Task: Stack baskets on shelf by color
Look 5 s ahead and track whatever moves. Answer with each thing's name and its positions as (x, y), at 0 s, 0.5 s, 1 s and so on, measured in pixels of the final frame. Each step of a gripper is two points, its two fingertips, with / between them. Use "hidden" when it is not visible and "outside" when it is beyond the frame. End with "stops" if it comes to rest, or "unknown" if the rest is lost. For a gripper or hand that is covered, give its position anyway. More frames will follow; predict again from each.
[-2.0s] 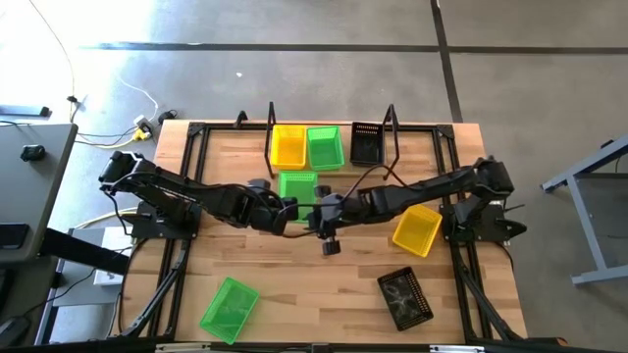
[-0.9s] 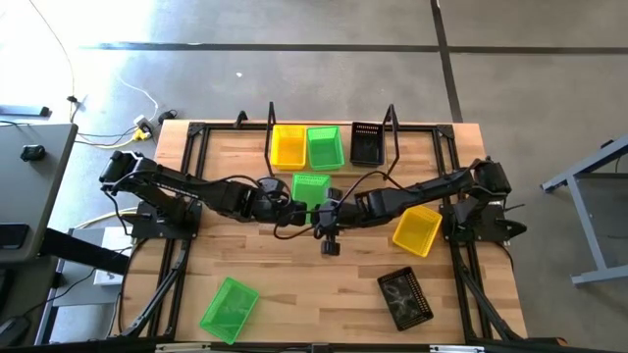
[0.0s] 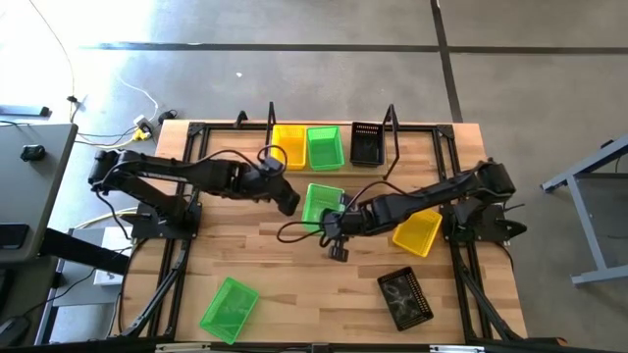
green plastic basket: (322, 209) (325, 181) (335, 136) (324, 138) stops
robot's left gripper: (288, 188)/(294, 192) (284, 171)/(289, 176) (282, 165)/(288, 169) (280, 157)/(286, 161) (279, 155)/(285, 158) (279, 155)/(285, 158) (279, 155)/(285, 158) (279, 155)/(285, 158) (279, 156)/(285, 159) (279, 156)/(285, 159) (277, 168)/(283, 172)
robot's right gripper: (325, 229)/(325, 229) (329, 204)/(329, 204) (341, 159)/(341, 159) (335, 157)/(335, 157) (334, 157)/(334, 157) (334, 160)/(334, 160) (334, 158)/(334, 158) (335, 160)/(335, 160) (334, 155)/(334, 151) (334, 153)/(335, 148) (342, 163)/(343, 158)

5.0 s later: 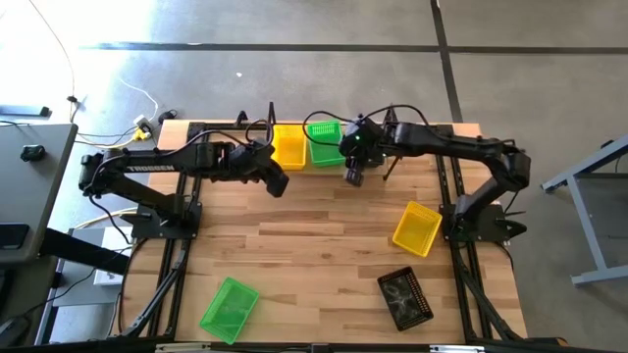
black plastic basket: (405, 298) (405, 298) (405, 298) (405, 298) (405, 298) (405, 298) (405, 298) (407, 297) (409, 296) (394, 297) (360, 271)
robot's left gripper: (277, 168)/(283, 172) (280, 178)/(285, 184) (282, 185)/(285, 192) stops
robot's right gripper: (342, 163)/(343, 158) (354, 202)/(356, 197) (370, 244)/(372, 238) (392, 287)/(393, 280) (414, 316)/(413, 309) (414, 324)/(412, 316) (411, 330)/(409, 323) (415, 329)/(413, 322) (414, 325)/(414, 324) (398, 323)/(398, 323) (362, 295)/(362, 295)

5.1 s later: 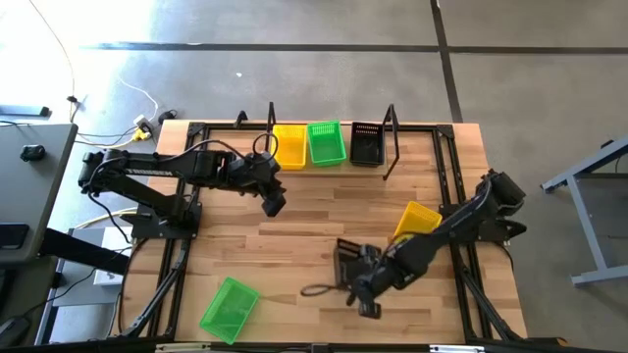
black plastic basket: (353, 266) (352, 220) (351, 175) (359, 150) (363, 142) (364, 140) (367, 141) stops
robot's left gripper: (281, 184)/(285, 190) (277, 166)/(282, 171) (274, 156)/(279, 160) stops
robot's right gripper: (356, 288)/(356, 288) (349, 235)/(349, 235) (355, 191)/(355, 191) (365, 162)/(365, 162) (367, 154)/(367, 154) (368, 155)/(368, 155) (368, 154)/(368, 154) (369, 153)/(369, 153) (370, 156)/(370, 151) (369, 155)/(370, 148) (370, 148)/(371, 142)

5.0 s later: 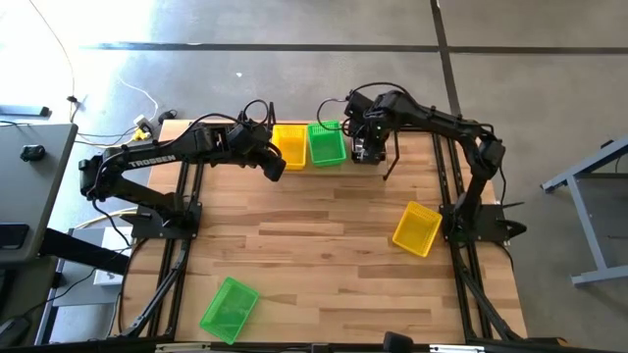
robot's left gripper: (274, 155)/(279, 159) (274, 155)/(279, 159) (274, 155)/(279, 159) (274, 155)/(279, 159) (278, 165)/(282, 170) (272, 196)/(276, 202) (265, 230)/(266, 237) (239, 274)/(240, 282) (216, 286)/(221, 292) stops
robot's right gripper: (370, 148)/(371, 142) (369, 153)/(371, 146) (373, 152)/(375, 145) (370, 159)/(372, 153) (372, 154)/(374, 149) (368, 175)/(370, 170) (372, 210)/(374, 204) (374, 224)/(376, 218) stops

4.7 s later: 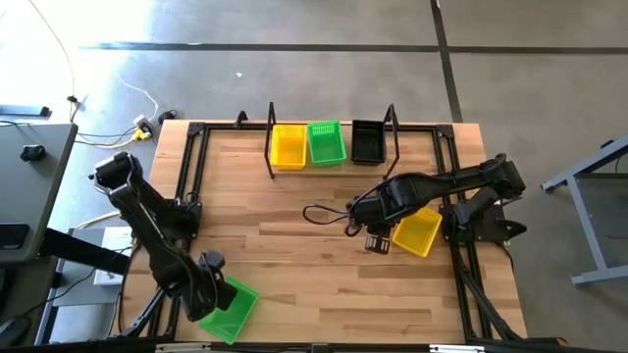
green plastic basket: (230, 310) (232, 311) (257, 290) (281, 268) (298, 247) (309, 225) (318, 212) (322, 211) (323, 208) (332, 209) (341, 208)
robot's left gripper: (214, 287)/(220, 291) (223, 294)/(228, 296) (241, 287)/(242, 287) (267, 262)/(267, 262) (293, 227)/(293, 227) (301, 204)/(301, 204) (305, 204)/(305, 204) (309, 204)/(309, 204) (307, 204)/(310, 205) (306, 199)/(312, 203) (304, 184)/(309, 187)
robot's right gripper: (374, 228)/(375, 221) (373, 228)/(374, 221) (362, 236)/(363, 229) (346, 254)/(345, 247) (340, 261)/(337, 250) (332, 260)/(328, 247) (324, 245)/(322, 233) (329, 240)/(328, 233) (328, 233)/(328, 233) (336, 232)/(336, 232) (343, 234)/(343, 234)

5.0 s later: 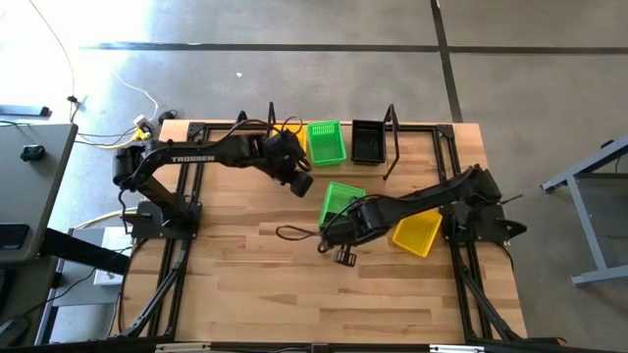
green plastic basket: (341, 208) (343, 177) (336, 160) (328, 142) (326, 136) (328, 138) (330, 139) stops
robot's left gripper: (304, 184)/(309, 187) (296, 160)/(300, 163) (289, 144)/(294, 147) (282, 133)/(288, 136) (280, 130)/(286, 133) (280, 131)/(286, 134) (280, 130)/(286, 133) (280, 130)/(286, 133) (280, 133)/(286, 137) (276, 140)/(280, 146) (276, 151)/(280, 157)
robot's right gripper: (343, 234)/(343, 234) (344, 204)/(344, 204) (341, 161)/(341, 161) (335, 153)/(335, 153) (335, 154)/(335, 154) (337, 157)/(337, 157) (337, 159)/(337, 159) (337, 163)/(337, 156) (344, 171)/(346, 163) (346, 196)/(349, 187) (367, 206)/(371, 197)

